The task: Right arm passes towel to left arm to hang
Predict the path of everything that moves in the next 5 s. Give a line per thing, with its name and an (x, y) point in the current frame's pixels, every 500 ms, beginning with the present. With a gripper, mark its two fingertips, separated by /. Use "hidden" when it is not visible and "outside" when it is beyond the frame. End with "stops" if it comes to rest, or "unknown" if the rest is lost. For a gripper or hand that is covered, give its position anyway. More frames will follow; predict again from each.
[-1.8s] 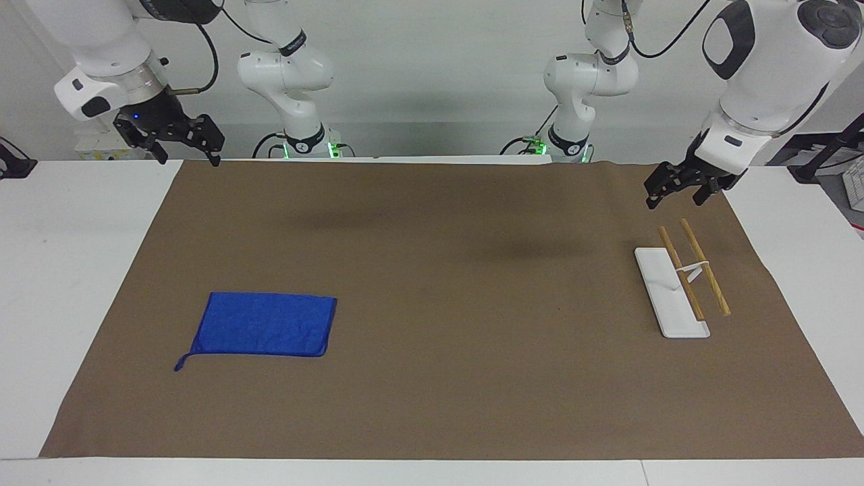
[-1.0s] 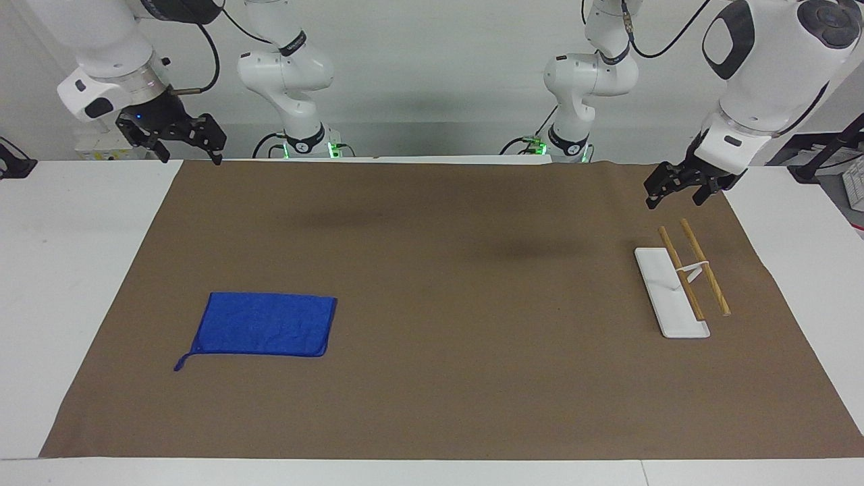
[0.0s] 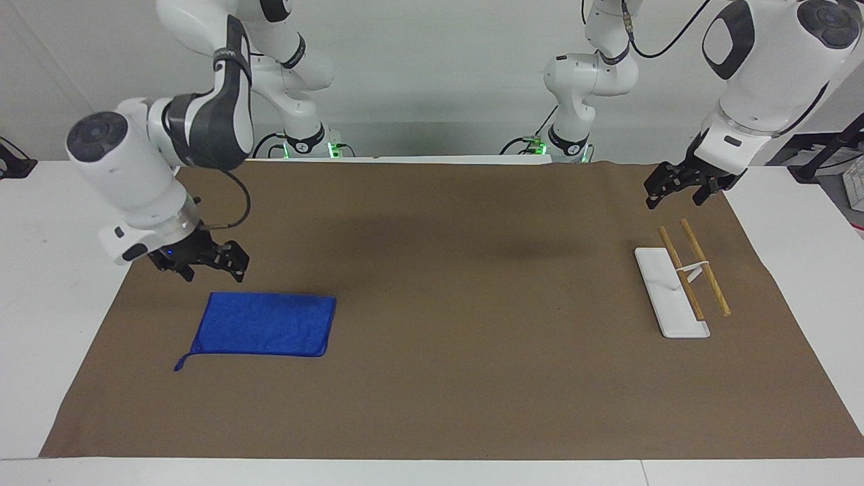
blue towel: (265, 325) (265, 325) (265, 325) (265, 325) (265, 326) (278, 322) (320, 305) (395, 279) (467, 256) (518, 240) (531, 241)
robot's left gripper: (653, 205)/(696, 202) (653, 205)/(696, 202) (651, 205)/(694, 202) (650, 205)/(693, 202) (650, 205)/(693, 202) (650, 205)/(693, 202) (650, 205)/(693, 202) (649, 207)/(690, 200) (629, 218)/(654, 200) (610, 245)/(610, 216) (595, 261)/(587, 229)
robot's right gripper: (194, 279)/(240, 280) (223, 326)/(265, 326) (242, 331)/(278, 331) (244, 333)/(278, 331) (250, 331)/(274, 330) (263, 325)/(265, 325) (302, 302)/(304, 302) (381, 274)/(383, 274) (462, 255)/(464, 255) (508, 241)/(509, 241) (516, 239)/(518, 240)

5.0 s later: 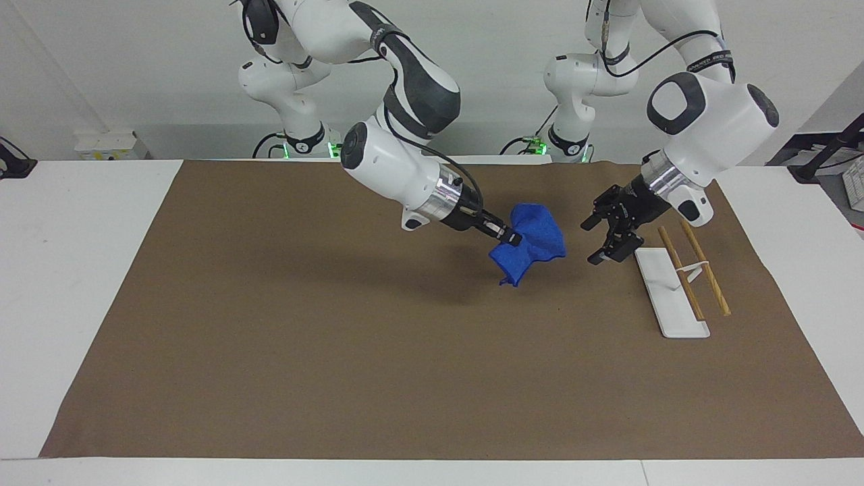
blue towel: (531, 242) (531, 243) (532, 241) (533, 242) (533, 243) (534, 261) (547, 275) (599, 281) (671, 283) (712, 280) (713, 280)
robot's left gripper: (594, 261)/(586, 230) (569, 271)/(561, 240) (556, 279)/(547, 251) (552, 274)/(549, 263) (551, 269)/(551, 268) (551, 266)/(551, 266) (566, 267)/(566, 266) (626, 271)/(626, 270) (709, 269)/(708, 268) (773, 262)/(771, 261) (774, 261)/(773, 260)
robot's right gripper: (516, 239)/(518, 240) (516, 241)/(517, 241) (520, 237)/(521, 238) (519, 238)/(521, 238) (519, 238)/(521, 238) (511, 233)/(527, 242) (457, 258)/(492, 265) (315, 274)/(359, 279) (188, 217)/(239, 224) (148, 165)/(202, 168) (151, 141)/(204, 142)

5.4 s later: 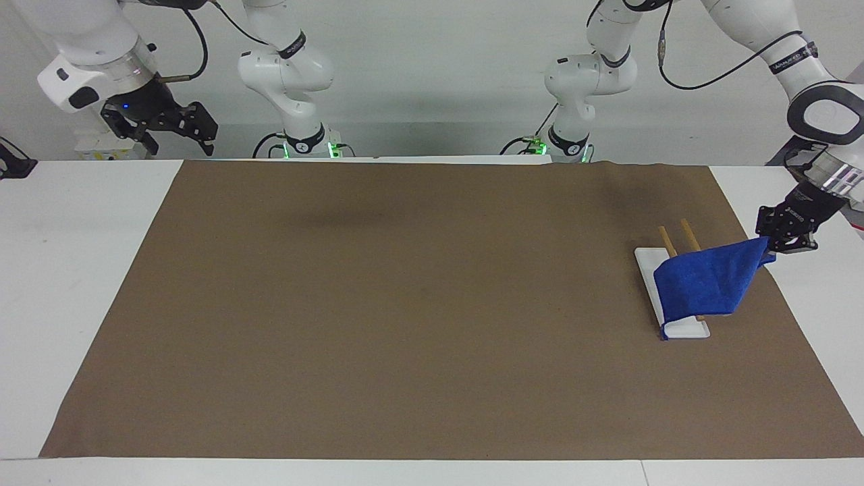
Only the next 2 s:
blue towel: (706, 281) (699, 281) (690, 288) stops
robot's left gripper: (758, 259)/(757, 259) (758, 253)/(754, 249) (761, 262)/(746, 235) (743, 264)/(750, 237) (696, 244)/(727, 226)

